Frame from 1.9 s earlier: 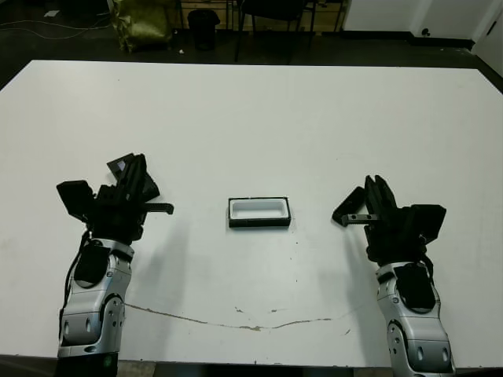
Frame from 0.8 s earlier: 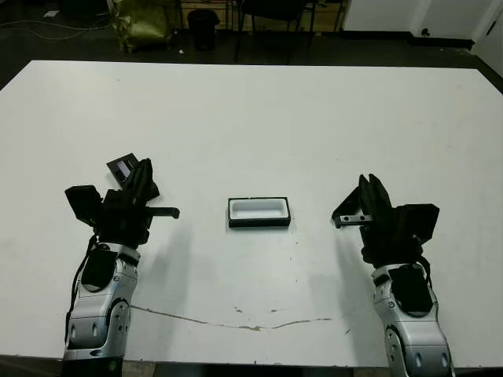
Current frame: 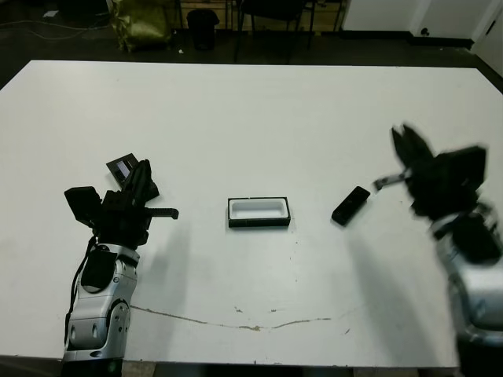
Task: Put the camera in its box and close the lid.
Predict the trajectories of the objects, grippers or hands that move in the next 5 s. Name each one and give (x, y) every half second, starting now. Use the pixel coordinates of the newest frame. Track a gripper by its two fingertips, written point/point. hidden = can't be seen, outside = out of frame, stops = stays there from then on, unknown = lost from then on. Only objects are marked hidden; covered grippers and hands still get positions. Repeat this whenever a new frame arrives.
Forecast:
right gripper: (393, 128)/(405, 124) (391, 80)/(398, 72) (373, 106)/(376, 97) (352, 129)/(353, 121) (340, 150)/(340, 143) (342, 168)/(342, 161) (344, 180)/(344, 173) (347, 183)/(347, 176) (353, 186)/(353, 179) (357, 191)/(356, 184) (361, 199)/(361, 192)

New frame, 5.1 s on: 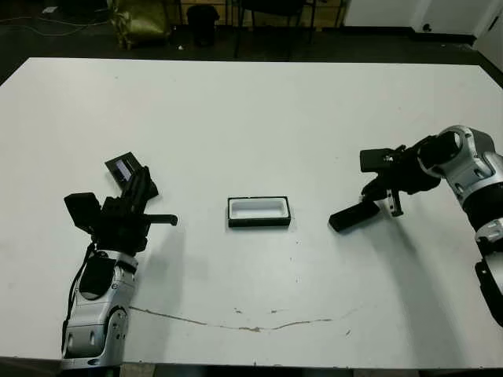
small black camera: (354, 215) (356, 219) (358, 222) (360, 226) (358, 232) (356, 239) (351, 243) stops
right gripper: (362, 200)/(362, 193) (368, 205)/(367, 198) (371, 211)/(369, 204) (370, 218)/(368, 210) (373, 230)/(370, 223) (376, 243)/(372, 235) (373, 255)/(369, 247) (386, 249)/(382, 242) (398, 243)/(394, 236) (390, 177)/(392, 167) (374, 196)/(384, 191)

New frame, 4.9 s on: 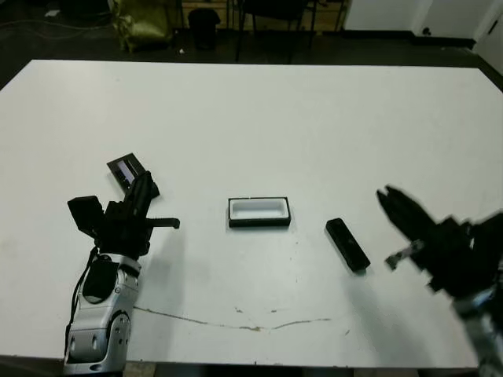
right gripper: (377, 192)/(387, 186) (363, 212)/(373, 208) (362, 224)/(371, 221) (348, 238)/(379, 224) (327, 243)/(390, 225) (325, 251)/(384, 234) (324, 254)/(383, 239) (321, 263)/(380, 247) (319, 267)/(377, 251) (320, 266)/(375, 251) (329, 263)/(373, 251)

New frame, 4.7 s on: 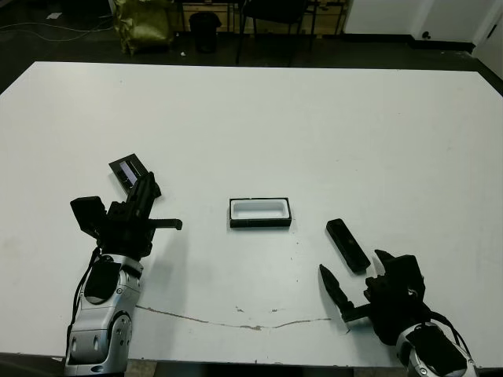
small black camera: (348, 245) (350, 245) (355, 237) (371, 198) (374, 160) (326, 145) (294, 160) (280, 173) (272, 188) (266, 201) (264, 203)
right gripper: (320, 265)/(375, 250) (335, 262)/(371, 252) (351, 253)/(372, 246) (370, 216)/(390, 206) (376, 179)/(394, 165) (337, 159)/(345, 140) (309, 169)/(310, 150) (297, 181)/(296, 161) (289, 195)/(287, 175) (282, 205)/(279, 187) (280, 208)/(277, 189)

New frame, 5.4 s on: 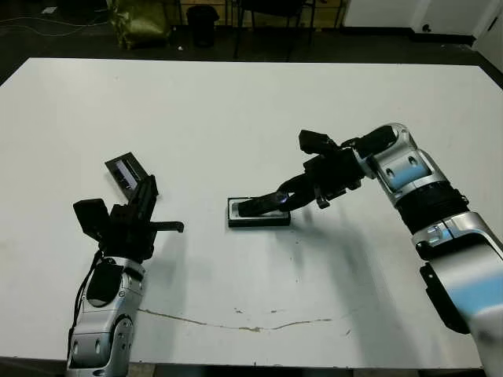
right gripper: (279, 209)/(277, 190) (275, 210)/(273, 192) (274, 211)/(271, 193) (272, 215)/(269, 195) (270, 221)/(266, 199) (266, 207)/(267, 175) (262, 193)/(268, 150) (264, 173)/(278, 134) (271, 155)/(286, 137) (269, 160)/(275, 153) (268, 183)/(273, 176)

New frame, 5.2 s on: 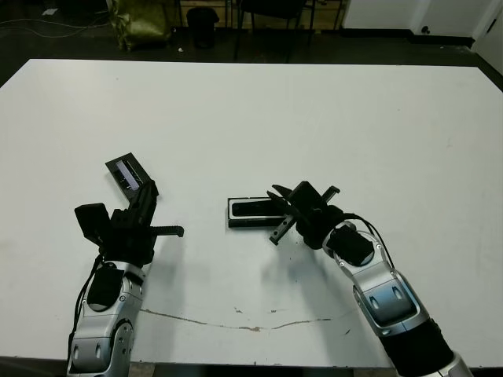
left gripper: (147, 182)/(153, 181) (148, 182)/(154, 180) (147, 182)/(153, 181) (139, 174)/(146, 172) (110, 122)/(118, 122) (106, 79)/(115, 82) (111, 86)/(117, 91) (107, 110)/(109, 117) (107, 135)/(107, 142) (109, 148)/(108, 154) (110, 153)/(107, 159)
right gripper: (267, 192)/(272, 185) (269, 201)/(274, 195) (276, 198)/(281, 191) (301, 161)/(308, 154) (344, 145)/(353, 140) (367, 150)/(377, 146) (390, 147)/(400, 146) (398, 150)/(408, 150) (402, 153)/(411, 153) (402, 157)/(412, 157) (404, 162)/(414, 163)

